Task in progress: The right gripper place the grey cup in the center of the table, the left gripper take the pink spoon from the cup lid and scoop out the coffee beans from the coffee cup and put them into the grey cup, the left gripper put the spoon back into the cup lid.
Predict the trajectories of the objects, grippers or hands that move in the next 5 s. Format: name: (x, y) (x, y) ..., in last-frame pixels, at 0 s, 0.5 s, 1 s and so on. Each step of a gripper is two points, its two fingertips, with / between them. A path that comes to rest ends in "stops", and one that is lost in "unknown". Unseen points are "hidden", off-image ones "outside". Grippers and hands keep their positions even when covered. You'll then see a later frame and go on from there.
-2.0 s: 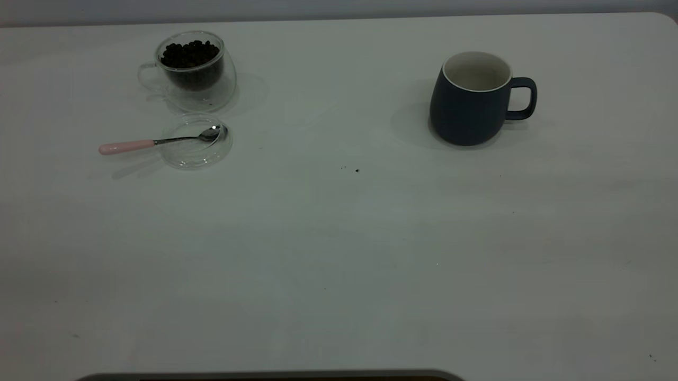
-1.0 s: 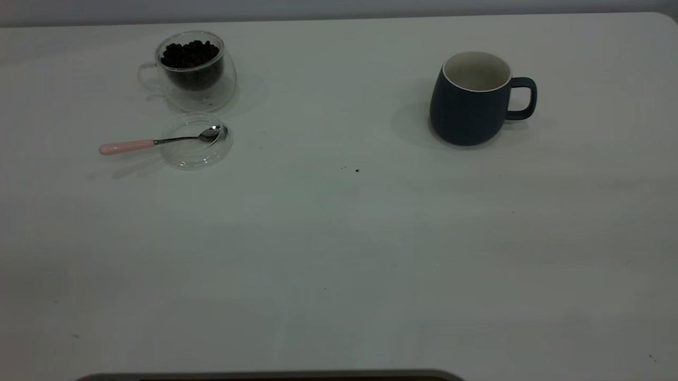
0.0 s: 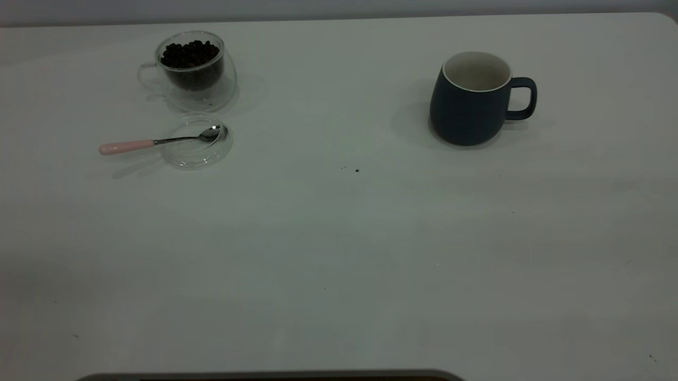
dark grey mug: (478, 98) (478, 98) (478, 98) (478, 98) (478, 98) (478, 98) (424, 105) (358, 109) (350, 109) stops
robot's right gripper: outside outside outside (573, 16)/outside (547, 93)/(549, 56) (526, 108)/(528, 77) (460, 128)/(463, 98) (383, 128)/(388, 97) (441, 118)/(450, 88) (546, 77)/(590, 77) outside

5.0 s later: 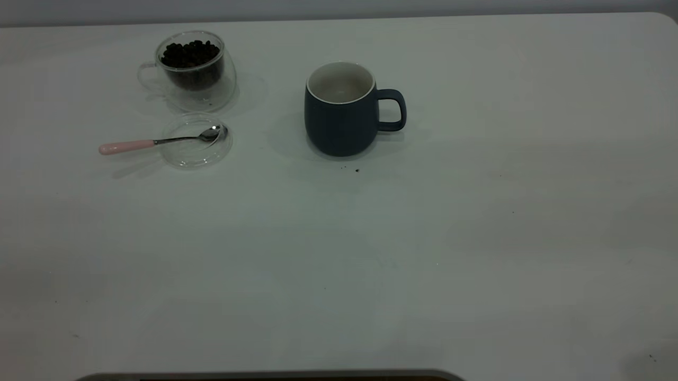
robot's left gripper: outside outside outside outside outside outside outside outside outside/(13, 149) (12, 184)/(27, 151) (85, 165)/(101, 138)

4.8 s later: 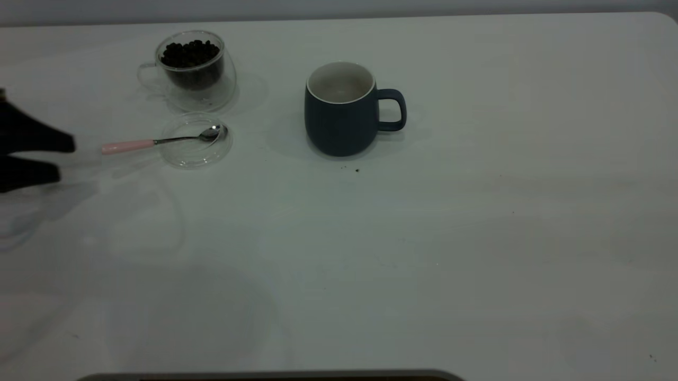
pink-handled spoon: (161, 141) (161, 141) (161, 141) (162, 141) (166, 136) (166, 130) (141, 111) (121, 40) (128, 29) (141, 38) (154, 56)
robot's left gripper: (52, 174)/(67, 145) (103, 151)/(120, 125) (117, 160)/(132, 132) (123, 161)/(135, 138) (132, 143)/(135, 136) (133, 139)/(135, 132) (91, 119)/(92, 111) (75, 47)/(75, 38) (69, 14)/(70, 7) (111, 40)/(115, 36) (120, 55)/(124, 51)

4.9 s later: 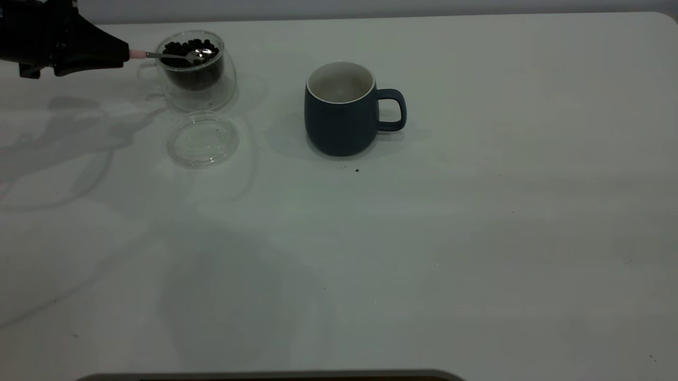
pink-handled spoon: (154, 55) (154, 59) (153, 60) (149, 51) (146, 42) (144, 35) (175, 36) (224, 47) (266, 62) (287, 75) (288, 65)
robot's left gripper: (120, 56)/(123, 51) (121, 59)/(124, 54) (123, 59)/(126, 53) (103, 50)/(105, 43) (96, 50)/(98, 42) (102, 43)/(101, 34) (130, 44)/(130, 35) (192, 50)/(193, 41) (228, 65)/(231, 57) (250, 74)/(253, 69) (252, 62)/(254, 61)

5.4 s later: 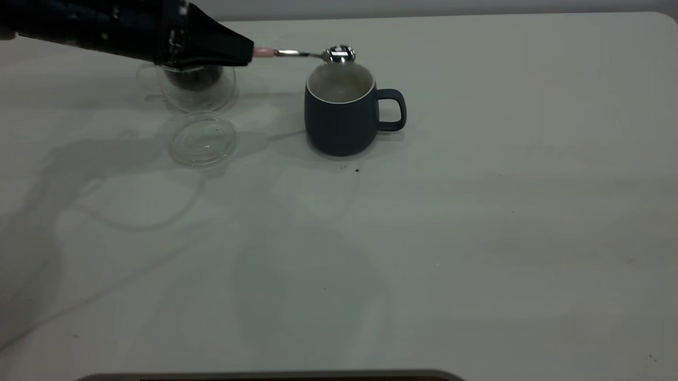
pink-handled spoon: (288, 53) (208, 29) (148, 51) (140, 88) (134, 119) (146, 124) (158, 129) (165, 134) (168, 138) stops
robot's left gripper: (247, 55)/(249, 52) outside (67, 38)/(68, 32) (88, 112)/(88, 105) (90, 123)/(92, 117) (118, 140)/(121, 134) (125, 141)/(128, 135) (122, 147)/(129, 135) (120, 147)/(130, 129) (20, 17)/outside outside

